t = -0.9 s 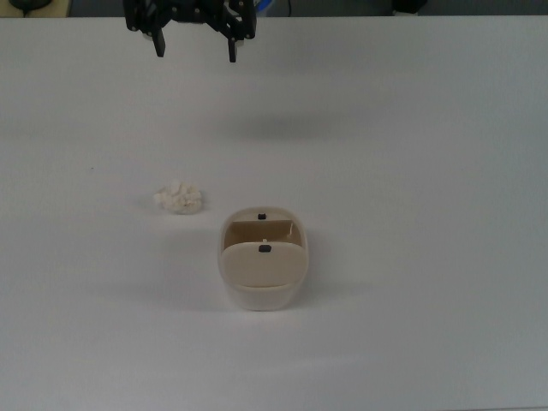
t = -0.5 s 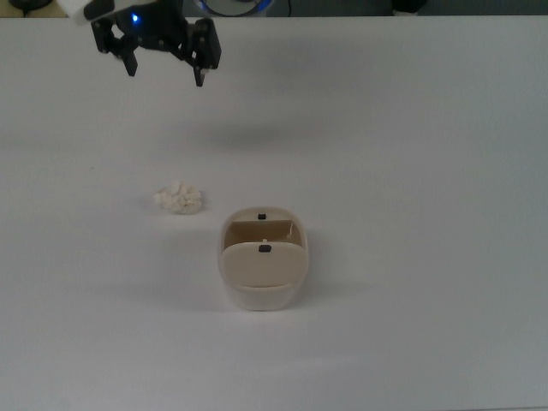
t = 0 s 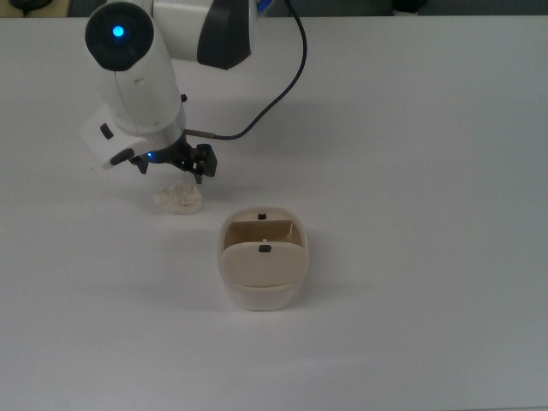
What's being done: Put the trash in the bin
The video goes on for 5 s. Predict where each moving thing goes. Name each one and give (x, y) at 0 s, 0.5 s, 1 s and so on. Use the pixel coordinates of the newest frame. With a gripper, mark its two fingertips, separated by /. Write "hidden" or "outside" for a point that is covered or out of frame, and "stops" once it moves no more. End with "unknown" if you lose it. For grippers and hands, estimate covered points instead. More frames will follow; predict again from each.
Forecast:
crumpled white paper ball: (179, 198) (178, 198) (179, 196) (195, 183) (233, 197) (257, 221) hidden hidden hidden hidden hidden
gripper: (147, 169)/(198, 178) (154, 191)/(201, 200) (164, 197)/(191, 203) (178, 184)/(197, 187) (228, 186)/(252, 186) (239, 233)/(266, 233) (236, 228)/(295, 227) (203, 147)/(264, 150) (155, 61)/(219, 68) (136, 53)/(201, 59) (146, 56)/(211, 59)

